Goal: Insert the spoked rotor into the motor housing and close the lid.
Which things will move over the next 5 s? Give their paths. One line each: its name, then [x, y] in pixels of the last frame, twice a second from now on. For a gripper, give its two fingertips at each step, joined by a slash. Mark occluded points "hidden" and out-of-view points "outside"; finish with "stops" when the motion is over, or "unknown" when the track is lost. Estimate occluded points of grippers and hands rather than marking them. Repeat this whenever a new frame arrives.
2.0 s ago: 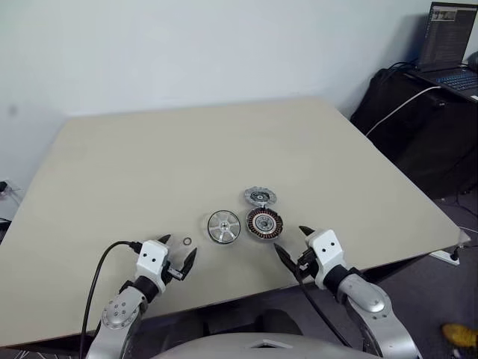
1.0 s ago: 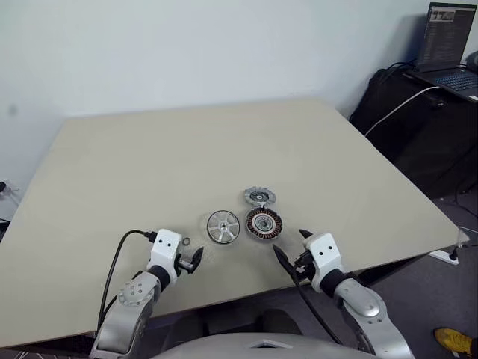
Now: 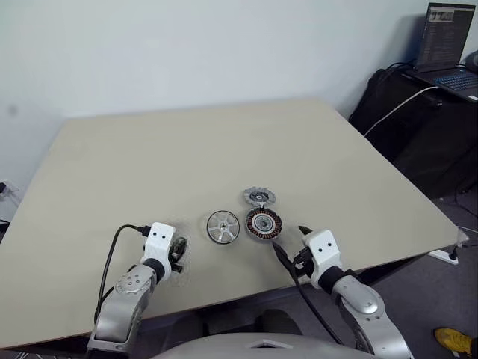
small metal ring washer: [184, 241] [163, 219] [169, 210] [209, 215] [250, 219] [267, 222] stops
left gripper: [181, 238]/[186, 241] [160, 217]/[167, 218] [166, 208]/[173, 209] [207, 212]/[213, 215] [249, 217]/[253, 220] [266, 214]/[271, 218] [268, 200]/[275, 206] [269, 186]/[279, 194] [244, 195]/[249, 199] [226, 213]/[230, 216] [208, 230]/[211, 233]
right gripper: [272, 241]/[298, 226] [272, 241]/[297, 225] [272, 242]/[298, 226] [272, 242]/[298, 227] [272, 243]/[299, 229] [273, 243]/[300, 230] [273, 244]/[300, 230] [274, 244]/[301, 230] [267, 239]/[291, 227] [259, 233]/[277, 223] [251, 227]/[264, 218]

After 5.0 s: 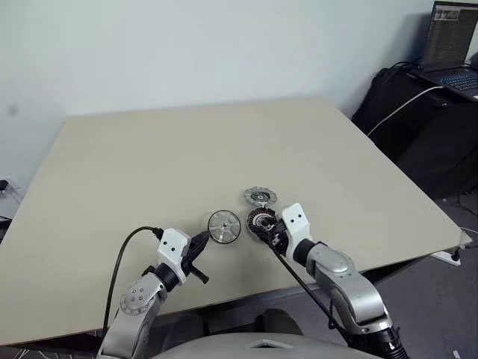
silver spoked rotor: [224, 227] [224, 227] [224, 227] [224, 227] [224, 227] [224, 227] [224, 227] [223, 227] [221, 227] [239, 202] [269, 211]
left gripper: [208, 230]/[211, 233] [210, 231]/[213, 233] [213, 231]/[215, 233] [213, 232]/[216, 234] [211, 231]/[213, 233] [202, 224]/[205, 226] [196, 221]/[199, 223] [197, 223]/[199, 224] [197, 222]/[200, 223] [199, 224]/[202, 226] [202, 224]/[204, 226]
right gripper: [251, 227]/[264, 218] [259, 224]/[264, 220] [264, 222]/[267, 219] [268, 218]/[271, 214] [258, 216]/[263, 212] [240, 225]/[246, 217] [227, 235]/[234, 224] [226, 238]/[233, 229] [227, 236]/[232, 231] [246, 211]/[249, 207] [277, 219]/[280, 215]

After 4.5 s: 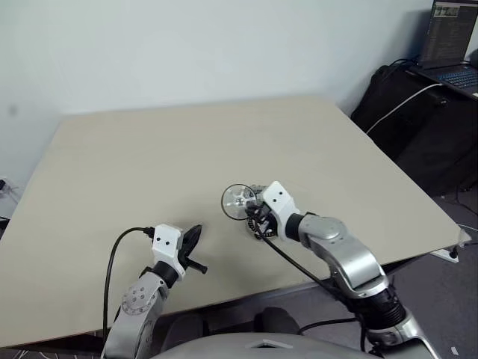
silver spoked rotor: [239, 202] [269, 211] [271, 218] [268, 218] [266, 218] stops
right gripper: [246, 211]/[249, 207] [277, 219]/[280, 215] [277, 225]/[280, 220] [275, 224]/[278, 218] [273, 224]/[276, 219] [271, 224]/[279, 216] [282, 221]/[285, 217] [269, 213]/[272, 210] [265, 219]/[268, 216] [269, 238]/[278, 225] [269, 246]/[282, 225]

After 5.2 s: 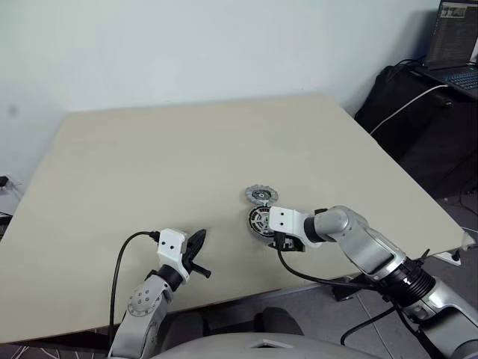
silver spoked rotor: [264, 221] [264, 221] [267, 222] [258, 221] [256, 222] [256, 222] [256, 222] [257, 222] [256, 222] [255, 220] [259, 225]
motor housing with copper coils: [264, 223] [264, 223] [267, 224] [258, 223] [256, 223] [256, 223] [256, 224] [257, 224] [256, 223] [255, 221] [259, 227]
gray round motor lid: [261, 194] [259, 194] [272, 197] [277, 205] [278, 207] [281, 209] [283, 209] [283, 209] [282, 209] [280, 210] [292, 231]
right gripper: [268, 245]/[281, 222] [264, 239]/[274, 209] [260, 237]/[276, 210] [243, 228]/[268, 212] [249, 232]/[270, 216] [258, 244]/[273, 220] [263, 247]/[274, 221] [265, 240]/[273, 214] [267, 241]/[273, 215] [264, 237]/[268, 212] [264, 242]/[271, 215]

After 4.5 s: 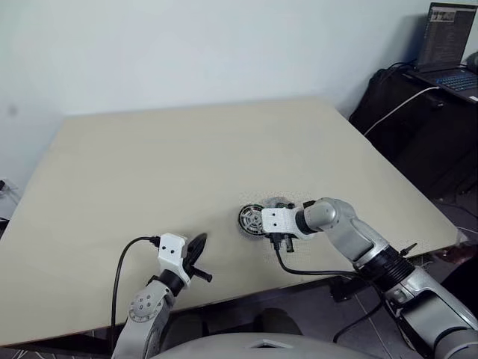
silver spoked rotor: [255, 220] [259, 225] [261, 227] [252, 221] [245, 225] [241, 227] stops
motor housing with copper coils: [255, 221] [259, 227] [261, 229] [252, 224] [245, 227] [241, 229] stops
gray round motor lid: [280, 210] [292, 231] [299, 246] [289, 237] [283, 236] [278, 237] [280, 235] [278, 234] stops
right gripper: [264, 237]/[268, 212] [264, 242]/[271, 215] [263, 245]/[271, 216] [255, 241]/[262, 210] [249, 245]/[256, 214] [248, 243]/[255, 215] [265, 218]/[272, 210] [282, 227]/[286, 223] [289, 239]/[290, 234] [294, 252]/[291, 244] [289, 253]/[287, 244]

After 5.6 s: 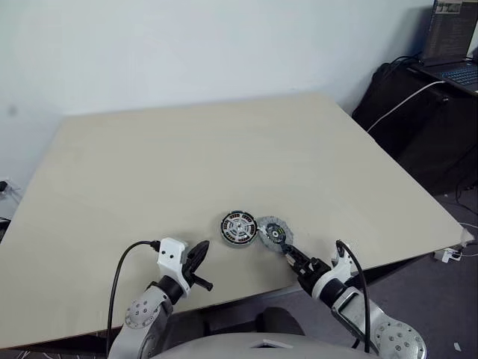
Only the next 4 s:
silver spoked rotor: [239, 227] [239, 227] [239, 227] [238, 227] [235, 227] [230, 226] [224, 225] [226, 225] [232, 226]
motor housing with copper coils: [239, 229] [239, 229] [239, 229] [238, 229] [235, 229] [230, 228] [224, 226] [226, 226] [232, 227]
gray round motor lid: [275, 233] [274, 231] [273, 230] [274, 225] [270, 218] [257, 211] [244, 203] [236, 209] [232, 220]
left gripper: [207, 240]/[209, 242] [207, 238]/[209, 239] [207, 237]/[209, 238] [207, 234]/[210, 236] [208, 232]/[210, 234] [207, 231]/[210, 232] [207, 229]/[210, 231] stops
right gripper: [285, 254]/[282, 244] [284, 248]/[280, 237] [284, 245]/[281, 236] [287, 242]/[283, 234] [283, 237]/[280, 229] [269, 228]/[267, 221] [255, 219]/[255, 214] [244, 222]/[249, 213] [236, 230]/[249, 214]

